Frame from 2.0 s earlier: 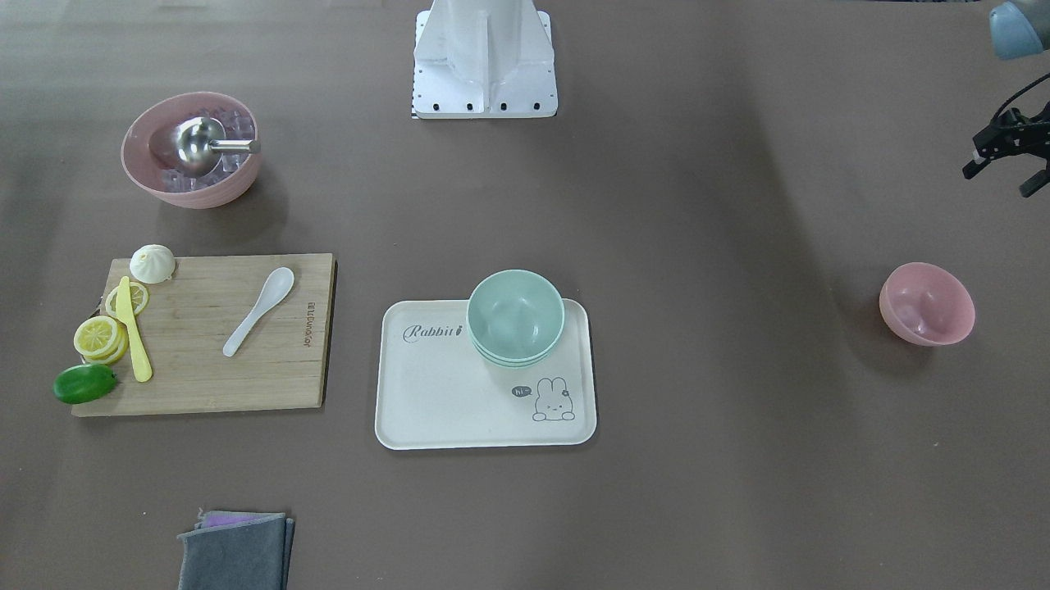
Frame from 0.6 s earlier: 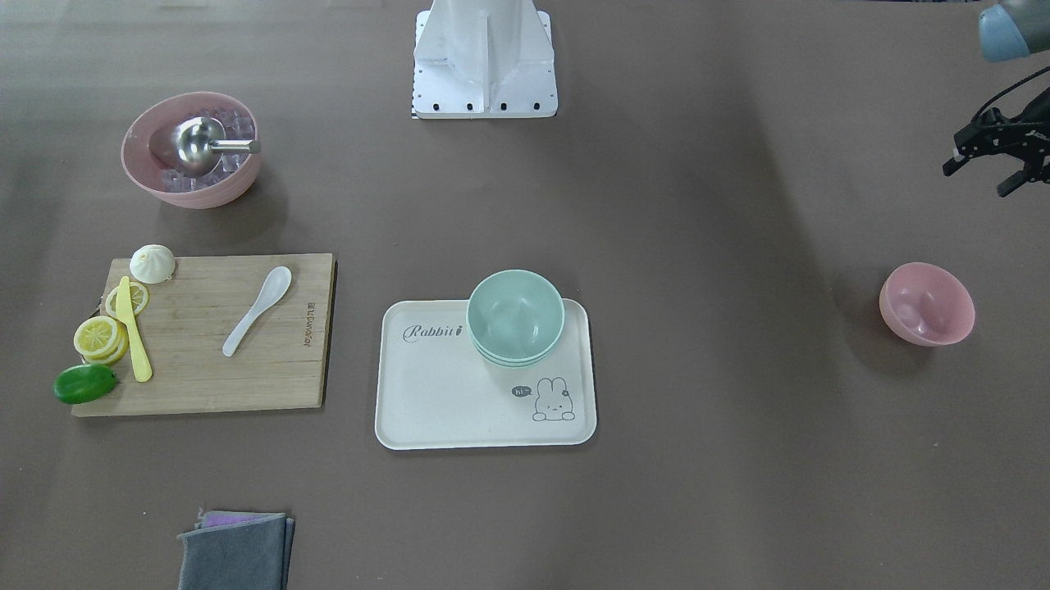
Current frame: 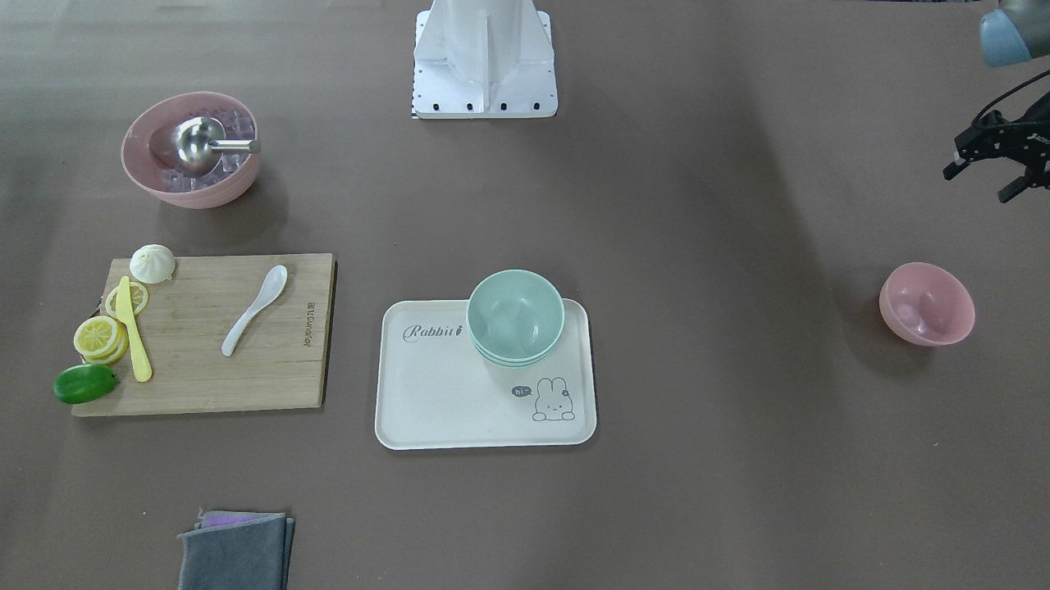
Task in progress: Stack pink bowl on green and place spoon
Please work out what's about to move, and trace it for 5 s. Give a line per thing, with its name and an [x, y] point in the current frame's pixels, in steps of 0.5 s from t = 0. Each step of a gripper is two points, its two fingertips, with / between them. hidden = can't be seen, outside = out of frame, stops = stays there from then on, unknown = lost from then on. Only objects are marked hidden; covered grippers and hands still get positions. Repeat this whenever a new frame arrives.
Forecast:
small pink bowl: [927, 305] [927, 305] [927, 305] [927, 305] [926, 305] [926, 305] [922, 306] [915, 309] [908, 311] stops
robot's left gripper: [1001, 198]/[949, 177] [1002, 201]/[951, 179] [1001, 200]/[950, 179] [1003, 203]/[952, 183] [1006, 235]/[954, 219] [987, 287]/[937, 274] [964, 301]/[922, 290] [950, 303]/[931, 298] [975, 306]/[944, 300] [980, 317]/[943, 310] [948, 313]/[927, 309]
robot's right gripper: outside outside outside outside outside [7, 275]/outside [13, 276]/outside [17, 272]/outside [22, 267]/outside stops

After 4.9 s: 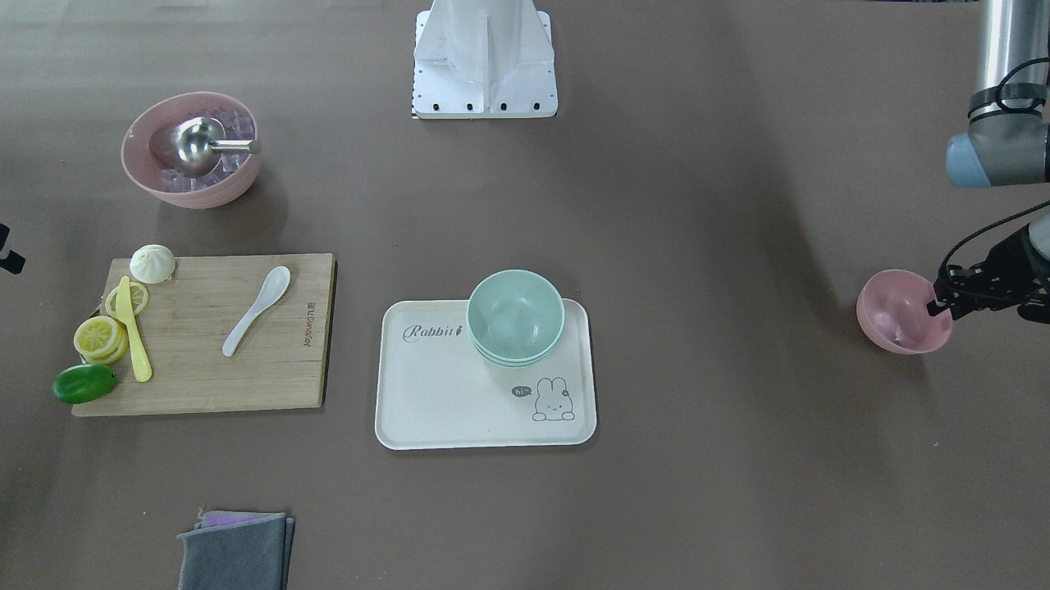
small pink bowl: [904, 311] [882, 309] [788, 301] [647, 288] [515, 278] [517, 296] [518, 306] stops
white spoon: [261, 306] [261, 306] [261, 306] [261, 306] [261, 306] [261, 306] [261, 306] [261, 306] [261, 306] [320, 301] [390, 296]
robot's left gripper: [953, 315]/[932, 311] [924, 313]/[921, 313] [853, 311]/[851, 310] [682, 279]/[679, 279] [567, 281]/[564, 281] [552, 293]/[549, 293] [582, 305]/[532, 301] [599, 298]/[534, 292] [603, 296]/[538, 291] [672, 312]/[605, 306] [837, 327]/[767, 323]
robot's right gripper: [27, 267]/outside [32, 269]/outside [120, 274]/[59, 282] [218, 273]/[157, 277] [267, 276]/[208, 278] [278, 278]/[222, 276] [276, 306]/[225, 294] [277, 326]/[234, 311] [274, 328]/[246, 317] [278, 324]/[268, 320] [383, 320]/[374, 316]

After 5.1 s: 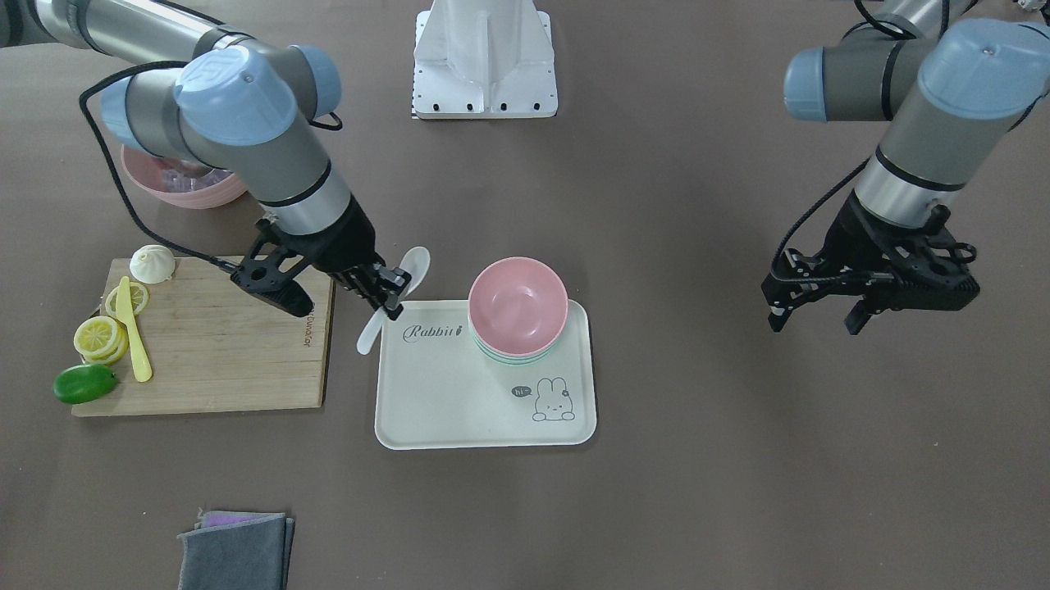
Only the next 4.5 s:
white spoon: [397, 295] [443, 303] [489, 312] [513, 320] [510, 328] stops
robot's left gripper: [848, 329]/[777, 325] [941, 329]/[869, 325] [990, 316]/[919, 312] [1033, 314]/[962, 313] outside outside outside outside outside outside
robot's right gripper: [397, 320]/[388, 315] [483, 315]/[472, 311] [513, 318]/[502, 314] [487, 319]/[447, 305] [209, 306]/[151, 298] outside outside outside stops

